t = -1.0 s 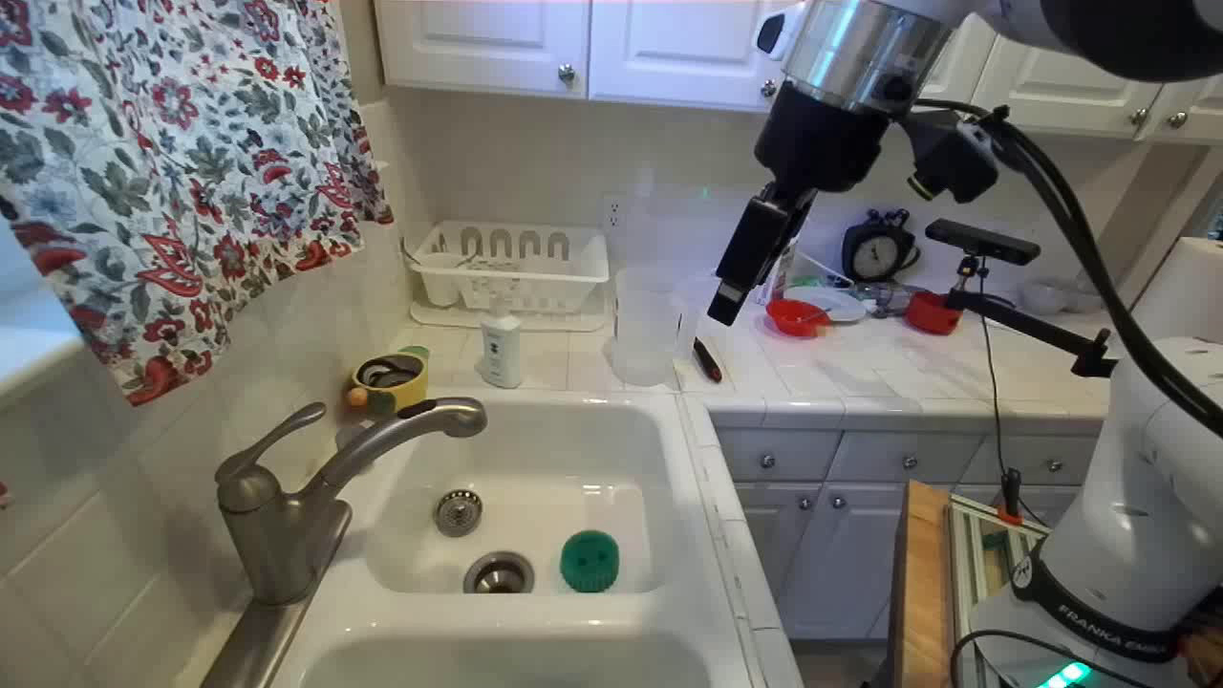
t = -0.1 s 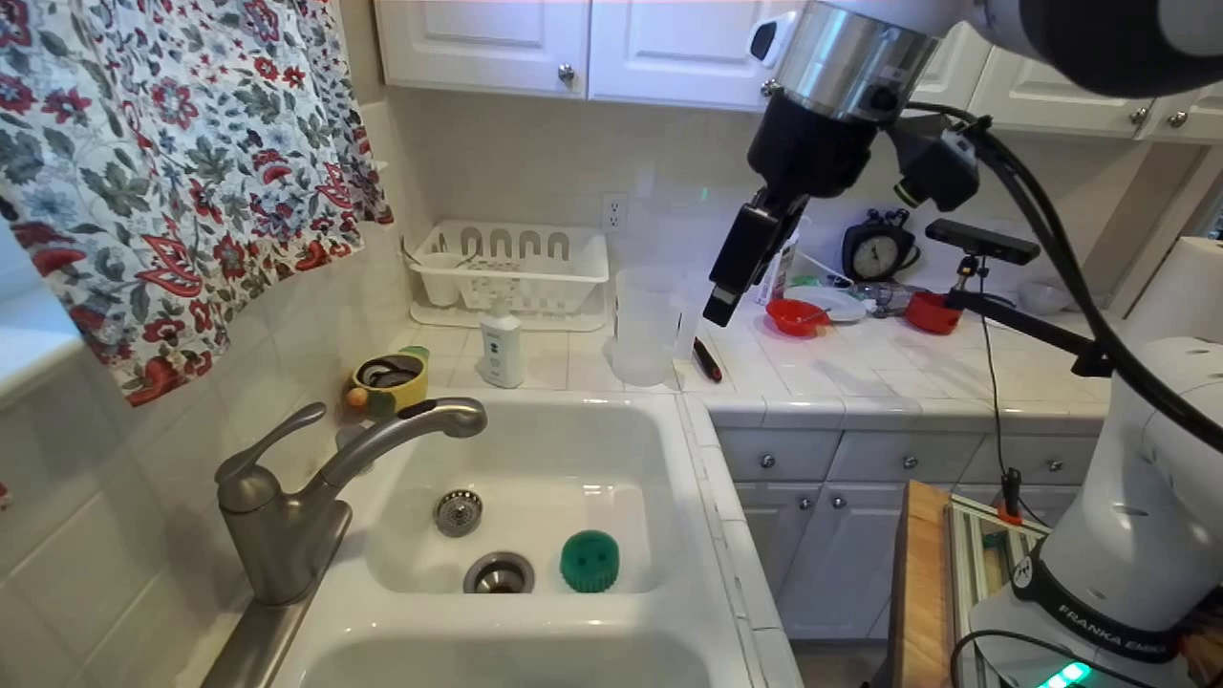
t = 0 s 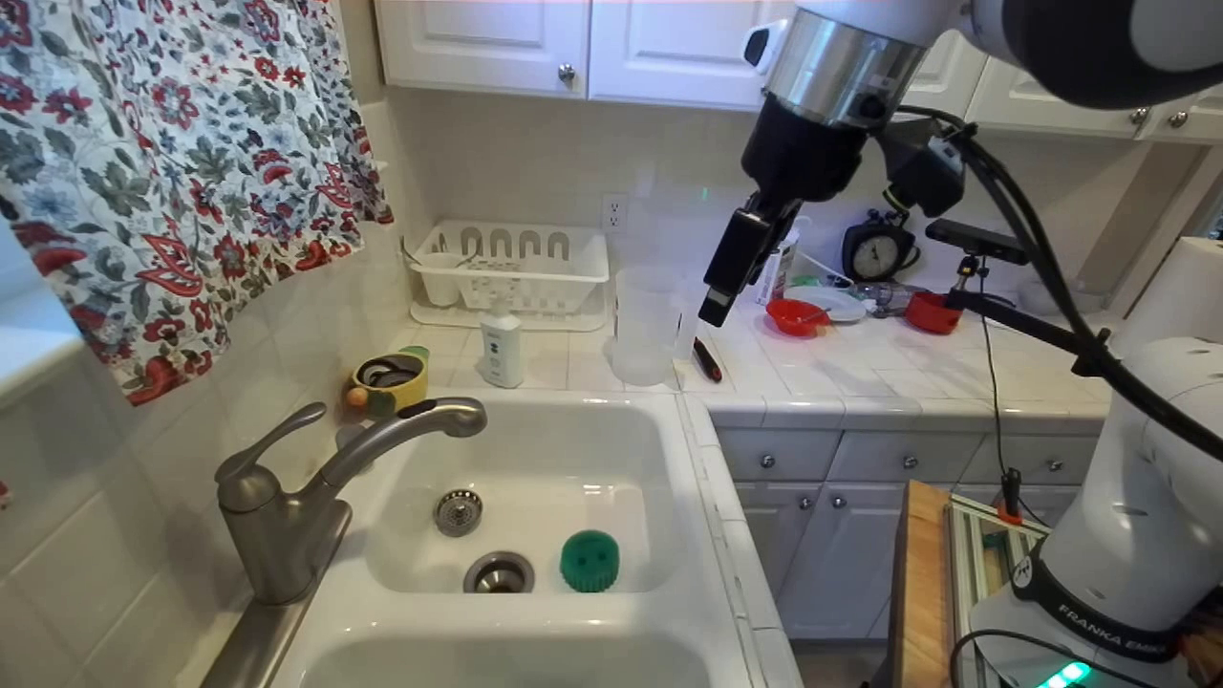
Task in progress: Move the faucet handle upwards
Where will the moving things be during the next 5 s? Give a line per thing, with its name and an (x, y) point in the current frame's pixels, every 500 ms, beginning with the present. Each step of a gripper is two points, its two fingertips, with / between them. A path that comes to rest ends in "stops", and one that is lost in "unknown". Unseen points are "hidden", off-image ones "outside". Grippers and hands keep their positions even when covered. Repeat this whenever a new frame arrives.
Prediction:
gripper: (742, 278)/(709, 315) (661, 281)/(632, 315) (582, 304)/(568, 339) (517, 328)/(507, 370) (507, 331)/(496, 372) (482, 338)/(473, 383) (422, 353)/(421, 387) (373, 383)/(373, 388) (362, 411)/(362, 411) (342, 403)/(342, 404) (332, 417)/(332, 417)

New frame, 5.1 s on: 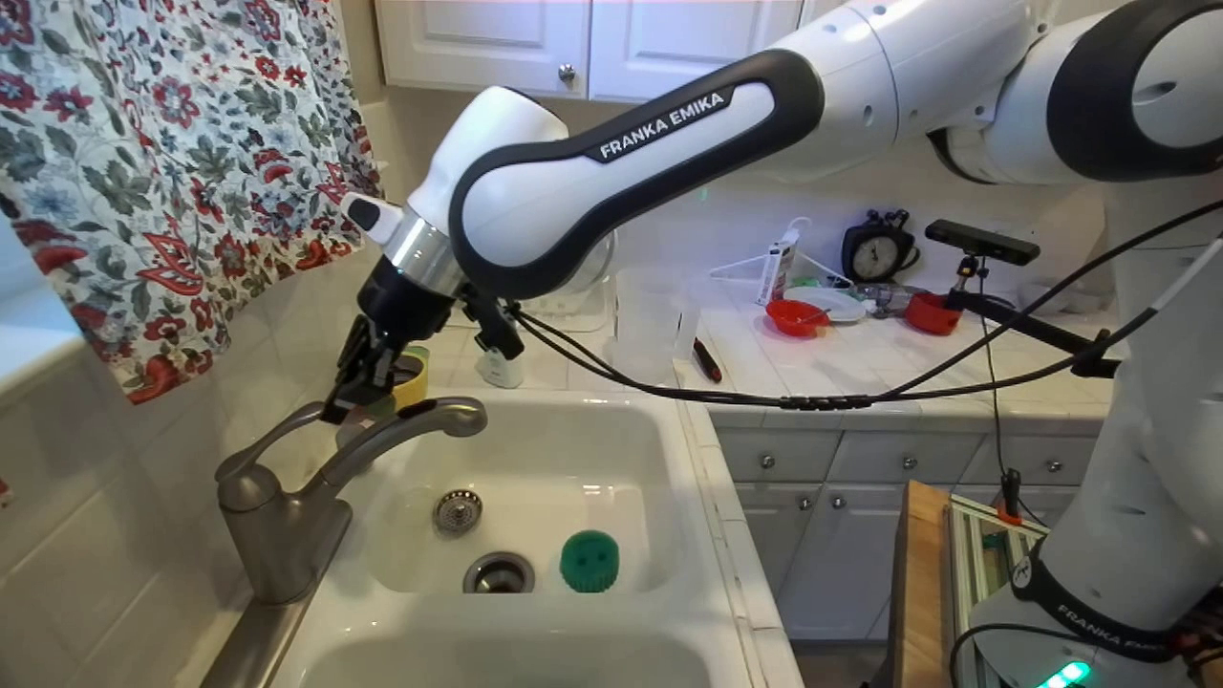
gripper: (331, 418)/(331, 418) (317, 399)/(317, 399) (323, 386)/(323, 386) (331, 409)/(331, 409) (327, 419)/(327, 419) (320, 415)/(320, 415) (312, 410)/(312, 411) (308, 409)/(308, 410) (343, 414)/(343, 415) (412, 386)/(413, 390) (515, 361)/(515, 381)

